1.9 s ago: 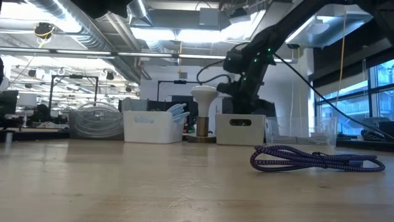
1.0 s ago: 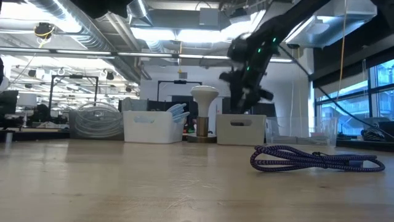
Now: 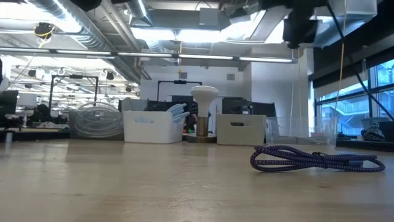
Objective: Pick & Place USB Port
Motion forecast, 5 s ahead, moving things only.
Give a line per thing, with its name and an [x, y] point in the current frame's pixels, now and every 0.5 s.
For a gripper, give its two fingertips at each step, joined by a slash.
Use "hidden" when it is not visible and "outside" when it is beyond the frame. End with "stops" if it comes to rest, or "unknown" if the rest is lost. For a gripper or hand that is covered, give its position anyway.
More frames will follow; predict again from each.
purple braided USB cable: [317, 158] [317, 158] [317, 158] [304, 161] [302, 161] [299, 140] [293, 105] [286, 70] [298, 82] [308, 103] [301, 120]
robot's left gripper: outside outside [223, 39]/[225, 31] [197, 59]/[201, 57] [193, 57]/[197, 55] [193, 57]/[197, 55] [191, 61]/[195, 60] [191, 62]/[195, 60] [190, 60]/[194, 60] [204, 44]/[207, 41] [204, 43]/[208, 41]
robot's right gripper: [292, 30]/[290, 49] [366, 23]/[343, 55] outside/[375, 107] [371, 144]/[338, 152] [325, 139]/[299, 144] [324, 173]/[317, 174] [318, 92]/[318, 92] [286, 71]/[286, 71] [298, 84]/[298, 84] [308, 103]/[308, 103] [299, 121]/[299, 121]

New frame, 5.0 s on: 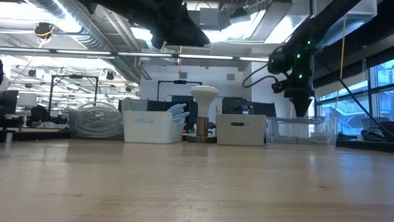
purple braided USB cable: [301, 120] [302, 134] [299, 136] stops
robot's left gripper: [204, 43]/[208, 41] [204, 44]/[207, 41] [204, 43]/[208, 41] [204, 43]/[208, 41] [204, 43]/[208, 41] [204, 43]/[208, 41] [204, 43]/[208, 41] [204, 43]/[208, 41] [204, 43]/[208, 41] [180, 31]/[182, 25] [126, 28]/[123, 23]
robot's right gripper: [299, 121]/[299, 121] [303, 135]/[303, 135] [300, 135]/[301, 135] [293, 95]/[295, 95] [278, 29]/[278, 29] [294, 43]/[294, 43] [321, 34]/[320, 34] [321, 44]/[320, 45] stops

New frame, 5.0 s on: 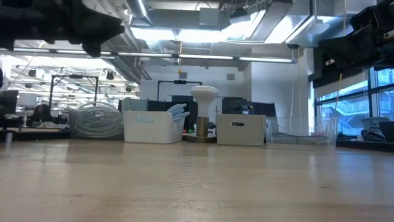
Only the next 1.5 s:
robot's left gripper: [126, 28]/[123, 23] [107, 21]/[103, 15] [106, 55]/[103, 51] [105, 54]/[102, 50]

